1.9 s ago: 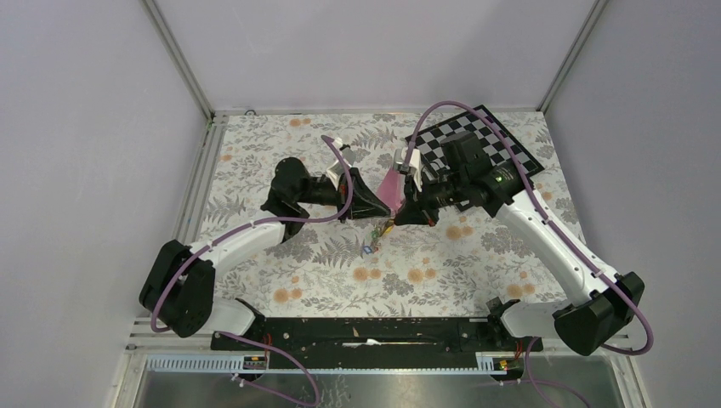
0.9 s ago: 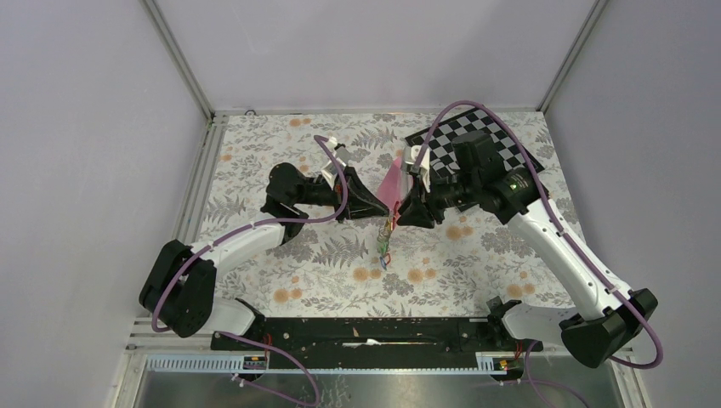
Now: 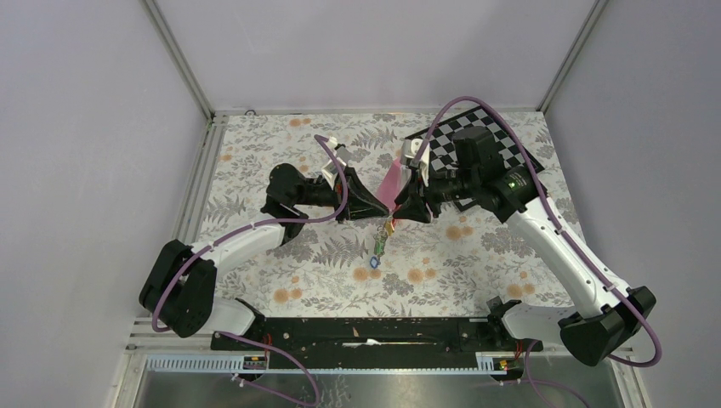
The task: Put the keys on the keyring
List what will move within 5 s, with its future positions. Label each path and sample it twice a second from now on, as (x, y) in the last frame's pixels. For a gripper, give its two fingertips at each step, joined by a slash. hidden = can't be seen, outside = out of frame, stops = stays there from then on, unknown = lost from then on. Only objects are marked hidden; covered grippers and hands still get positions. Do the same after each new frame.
key with blue tag: (374, 263) (381, 257) (390, 257) (384, 267) (388, 265) (390, 263) (385, 262) (376, 265) (367, 261) (385, 260) (371, 260)
key with red tag: (376, 258) (390, 256) (398, 249) (379, 263) (383, 261) (387, 259) (387, 258) (379, 262) (367, 257) (383, 256) (369, 255)
key with green tag: (380, 249) (382, 250) (394, 241) (388, 247) (390, 250) (391, 251) (390, 249) (384, 251) (381, 247) (387, 248) (380, 247)
robot's left gripper: (389, 212)/(389, 212) (389, 212)/(389, 212) (394, 195)/(392, 206) (395, 207)/(394, 215) (394, 213)/(394, 213) (393, 218)/(393, 218) (393, 215)/(393, 215) (392, 213)/(392, 213) stops
robot's right gripper: (393, 215)/(395, 202) (391, 212)/(391, 212) (392, 215)/(392, 215) (393, 216)/(393, 216) (394, 216)/(394, 215) (398, 224)/(400, 214) (396, 230)/(397, 219) (396, 225)/(396, 225) (392, 224)/(392, 224) (397, 220)/(398, 211) (395, 215)/(396, 206)

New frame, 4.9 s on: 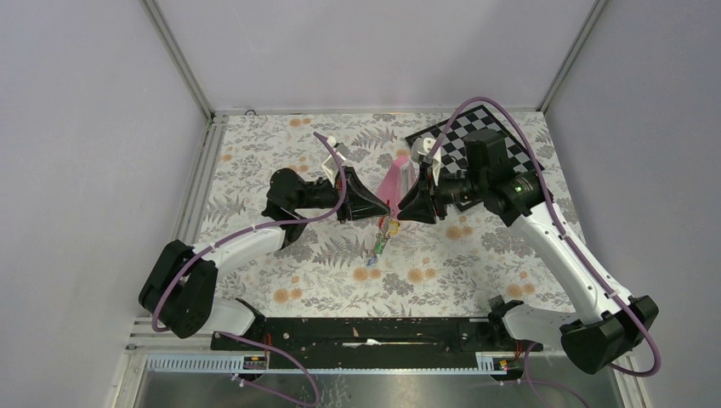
metal keyring plate with red handle: (384, 224) (385, 224) (386, 223) (391, 222) (402, 220) (401, 223) (401, 224) (399, 224) stops
key with blue tag: (371, 260) (373, 260) (375, 261) (385, 260) (405, 258) (398, 262) (401, 262) (387, 261) (396, 263) stops
key with red tag: (368, 255) (374, 256) (377, 257) (387, 255) (408, 253) (400, 258) (403, 258) (387, 257) (396, 259) stops
key with green tag: (380, 247) (382, 247) (382, 247) (388, 248) (404, 249) (398, 251) (400, 251) (393, 250) stops
robot's left gripper: (390, 210)/(390, 210) (390, 209)/(390, 210) (390, 209)/(390, 210) (390, 209)/(390, 209) (393, 195)/(393, 209) (400, 208)/(398, 218) (400, 215)/(399, 222) stops
robot's right gripper: (397, 216)/(398, 206) (393, 214)/(394, 205) (391, 215)/(392, 210) (392, 214)/(392, 214) (400, 217)/(400, 217) (401, 220)/(401, 220) (401, 220)/(401, 220) (401, 220)/(401, 220) (400, 221)/(401, 216) (404, 236)/(406, 218) (401, 231)/(401, 231)

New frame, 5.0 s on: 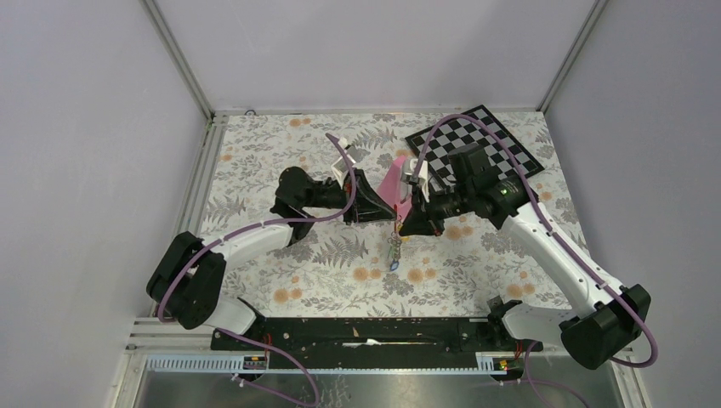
robot's right gripper: (400, 231)/(400, 231) (394, 233)/(394, 227) (403, 222)/(405, 209) (397, 218)/(398, 208) (395, 217)/(395, 217) (400, 215)/(400, 215) (401, 218)/(401, 218) (401, 219)/(401, 219) (403, 221)/(405, 212) (404, 236)/(405, 221) (398, 229)/(398, 229)

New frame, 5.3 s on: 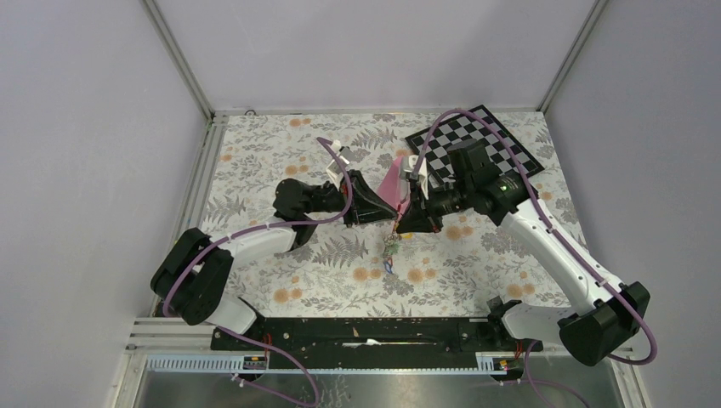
metal keyring plate with red handle: (393, 232) (391, 233) (394, 231) (395, 233) (393, 238) (395, 235) (399, 229) (384, 236) (347, 238) (369, 258) (381, 263)
key with blue tag: (388, 267) (385, 262) (388, 261) (393, 263) (395, 267) (399, 267) (400, 265) (381, 263) (312, 265) (331, 262) (340, 265)
key with red tag: (390, 265) (386, 258) (389, 258) (391, 260) (394, 263) (399, 262) (401, 261) (386, 263) (320, 267) (334, 275) (346, 278)
key with green tag: (393, 249) (393, 248) (394, 251) (398, 251) (401, 249) (402, 252) (401, 255) (376, 255) (328, 253) (367, 277) (382, 283)
key with yellow tag: (406, 237) (406, 237) (408, 235) (412, 233) (414, 231) (415, 229) (413, 228) (394, 232) (368, 231) (407, 265) (424, 272)
robot's left gripper: (398, 214)/(398, 214) (399, 215)/(399, 216) (399, 215)/(399, 215) (398, 216)/(398, 216) (397, 220)/(397, 220) (397, 220)/(396, 223) (391, 204)/(389, 232) (352, 175)/(363, 201) (297, 147)/(322, 161) (293, 149)/(320, 164) (297, 151)/(322, 167)
robot's right gripper: (396, 229)/(396, 228) (395, 229)/(395, 229) (401, 225)/(401, 224) (404, 225)/(404, 225) (405, 221)/(405, 220) (406, 221)/(406, 220) (407, 218)/(407, 218) (382, 225)/(382, 225) (360, 230)/(360, 229) (400, 263)/(400, 263) (415, 269)/(415, 268)

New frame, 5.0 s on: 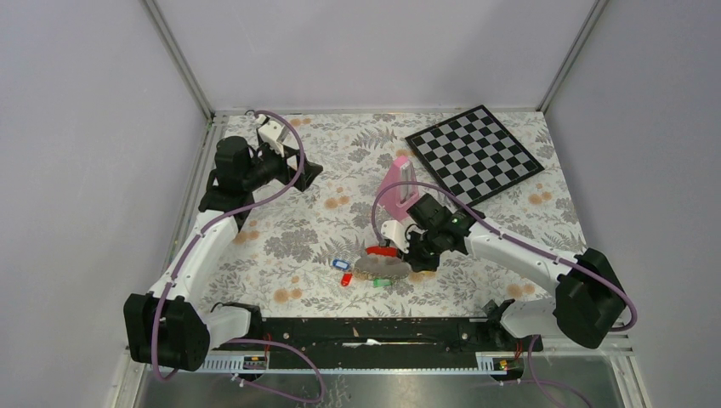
metal keyring plate with red handle: (381, 263) (385, 262) (391, 260) (397, 258) stops
key with blue tag: (340, 265) (343, 266) (351, 268) (358, 269) stops
key with red tag: (346, 278) (350, 279) (358, 281) (364, 282) stops
key with green tag: (382, 283) (384, 286) (393, 284) (400, 282) stops
key with yellow tag: (424, 272) (431, 273) (441, 268) (443, 262) stops
robot's left gripper: (297, 151)/(322, 167) (298, 154)/(322, 171) (298, 154)/(322, 171) (297, 154)/(322, 172) (294, 154)/(320, 172) (272, 150)/(303, 161) (244, 145)/(279, 150) (244, 162)/(278, 170) (248, 168)/(282, 176) (252, 171)/(284, 178) (254, 175)/(286, 183)
robot's right gripper: (415, 269)/(415, 268) (426, 270)/(426, 270) (436, 265)/(436, 265) (443, 261)/(445, 257) (447, 262)/(456, 245) (455, 240)/(473, 216) (457, 200)/(487, 183) (460, 193)/(494, 184) (455, 202)/(488, 192) (462, 200)/(497, 190) (469, 200)/(504, 191)

